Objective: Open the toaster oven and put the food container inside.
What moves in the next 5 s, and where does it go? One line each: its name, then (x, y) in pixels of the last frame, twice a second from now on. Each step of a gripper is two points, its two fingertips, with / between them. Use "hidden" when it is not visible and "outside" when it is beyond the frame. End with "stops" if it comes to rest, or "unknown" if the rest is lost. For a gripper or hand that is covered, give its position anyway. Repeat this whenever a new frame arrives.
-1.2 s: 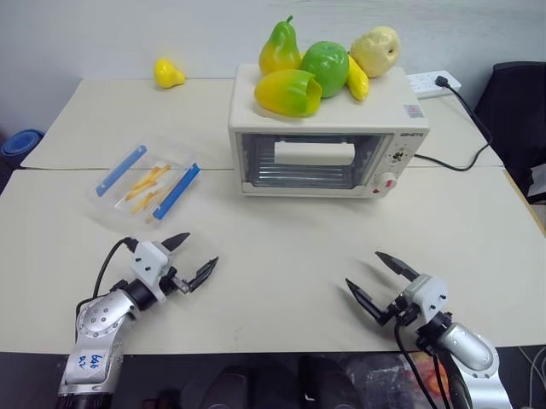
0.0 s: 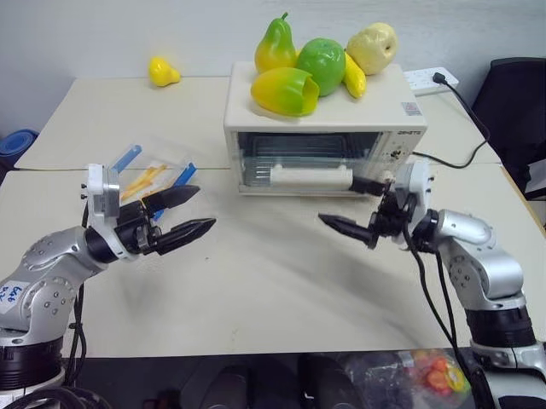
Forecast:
glass toaster oven door with white handle: (308, 176) (311, 205) (310, 224) (305, 228) stops
clear container of fries with blue clips: (147, 185) (147, 185) (147, 185) (147, 185) (147, 185) (142, 187) (134, 191) (178, 210) (266, 219) (298, 220) (306, 221)
left gripper: (200, 188)/(216, 221) (235, 176)/(238, 180) (255, 214)/(256, 217) (137, 250)/(156, 247) (89, 221)/(104, 221) (102, 194)/(106, 198) (96, 200)/(100, 203) (138, 203)/(140, 208) (221, 201)/(223, 204) (258, 185)/(259, 188) (238, 208)/(239, 211)
right gripper: (343, 181)/(318, 215) (346, 221)/(321, 258) (376, 243)/(354, 278) (369, 218)/(345, 259) (350, 213)/(329, 258) (350, 218)/(329, 261) (353, 219)/(330, 261) (366, 227)/(343, 267) (382, 233)/(355, 270) (386, 229)/(354, 264) (371, 269)/(355, 293)

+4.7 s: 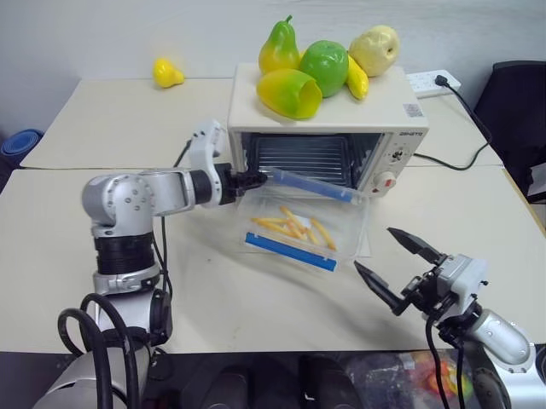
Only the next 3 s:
glass toaster oven door with white handle: (305, 228) (305, 228) (305, 228) (305, 228) (305, 228) (305, 228) (305, 216)
clear container of fries with blue clips: (303, 222) (309, 221) (309, 187) (308, 163) (303, 157) stops
left gripper: (266, 176)/(267, 179) (219, 230)/(220, 233) (267, 217)/(269, 219) (279, 189)/(282, 192) (274, 176)/(276, 180) (179, 200)/(189, 224) (189, 210)/(199, 245)
right gripper: (387, 228)/(354, 261) (361, 297)/(355, 314) (351, 234)/(348, 241) (336, 192)/(335, 195) (328, 182)/(327, 185) (389, 238)/(388, 240) (351, 222)/(349, 224)

